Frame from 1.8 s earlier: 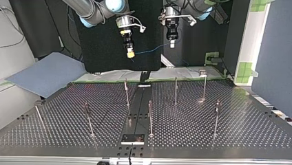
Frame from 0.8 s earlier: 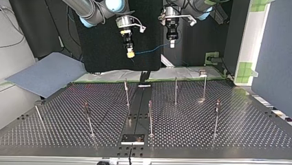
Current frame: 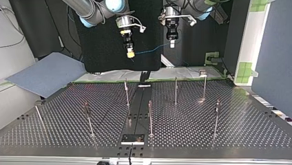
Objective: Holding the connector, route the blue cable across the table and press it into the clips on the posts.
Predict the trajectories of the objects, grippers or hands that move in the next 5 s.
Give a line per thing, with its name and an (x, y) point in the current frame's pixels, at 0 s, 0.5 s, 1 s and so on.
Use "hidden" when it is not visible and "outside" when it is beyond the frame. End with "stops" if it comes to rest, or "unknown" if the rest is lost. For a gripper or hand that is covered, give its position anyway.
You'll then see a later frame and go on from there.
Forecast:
blue cable with connector: (167, 44) (167, 44) (167, 44) (167, 44) (168, 44) (170, 42) (169, 40) (172, 43) (175, 47) (175, 54) (177, 58)
robot's left gripper: (172, 47) (172, 47) (172, 47) (172, 47) (172, 47) (172, 46) (172, 43) (170, 46) (175, 52) (180, 54) (180, 55)
robot's right gripper: (131, 54) (131, 54) (131, 54) (131, 54) (134, 50) (134, 47) (134, 47) (138, 48) (148, 59) (153, 66) (154, 70)

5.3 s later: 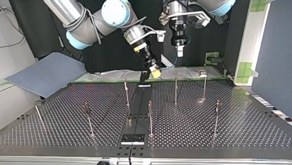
blue cable with connector: (177, 61) (185, 67) (196, 74) (207, 81) (215, 85) (218, 88) (216, 92) (213, 97) (211, 100) (208, 103) (208, 104)
robot's left gripper: (180, 56) (193, 66) (205, 78) (228, 90) (245, 98) (251, 106) (245, 111) (242, 114) (239, 119) (238, 123) (244, 121)
robot's right gripper: (157, 73) (160, 74) (163, 81) (169, 83) (176, 89) (181, 88) (181, 90) (179, 97) (174, 101) (166, 105) (164, 109)

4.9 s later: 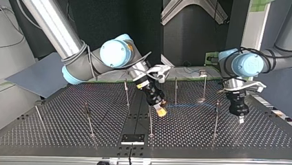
blue cable with connector: (208, 104) (208, 102) (208, 101) (207, 101) (205, 101) (204, 101) (204, 102) (203, 102) (203, 102) (201, 95) (197, 86)
robot's left gripper: (242, 123) (245, 108) (231, 94) (227, 91) (219, 90) (209, 92) (207, 104) (202, 109) (204, 109) (205, 102) (197, 88)
robot's right gripper: (163, 109) (165, 106) (167, 102) (166, 102) (163, 103) (163, 103) (163, 103) (163, 103) (163, 102) (164, 100) (162, 92)

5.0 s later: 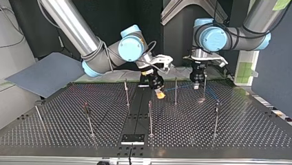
blue cable with connector: (197, 86) (193, 81) (192, 80) (191, 78) (190, 79) (189, 82) (188, 85) (188, 86) (188, 85) (188, 82) (188, 80)
robot's left gripper: (197, 88) (191, 84) (189, 81) (188, 80) (187, 81) (187, 86) (189, 94) (191, 100) (192, 95) (188, 86) (185, 79)
robot's right gripper: (162, 92) (157, 82) (154, 77) (153, 75) (149, 78) (146, 80) (142, 83) (140, 86) stops

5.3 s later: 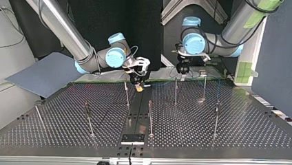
blue cable with connector: (188, 78) (188, 77) (187, 77) (187, 78) (187, 78) (185, 78) (184, 78) (183, 79) (181, 79) (178, 82) (176, 84)
robot's left gripper: (182, 77) (167, 79) (167, 81) (165, 84) (164, 88) (166, 89) (165, 90) (164, 92) (167, 96) (170, 107) (166, 109)
robot's right gripper: (141, 86) (140, 87) (139, 88) (139, 89) (139, 89) (138, 89) (138, 90) (134, 94) (129, 98) (125, 101) (124, 101)

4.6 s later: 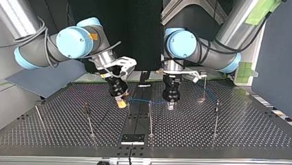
blue cable with connector: (177, 83) (176, 84) (173, 87) (172, 92) (171, 93) (170, 92) (169, 91) (167, 91) stops
robot's left gripper: (171, 109) (166, 110) (165, 116) (170, 125) (170, 122) (169, 116) (164, 104) (157, 99) (142, 93) (140, 98) (136, 102)
robot's right gripper: (125, 101) (123, 102) (117, 106) (110, 109) (108, 110) (108, 110) (107, 111) (105, 112) (104, 112) stops

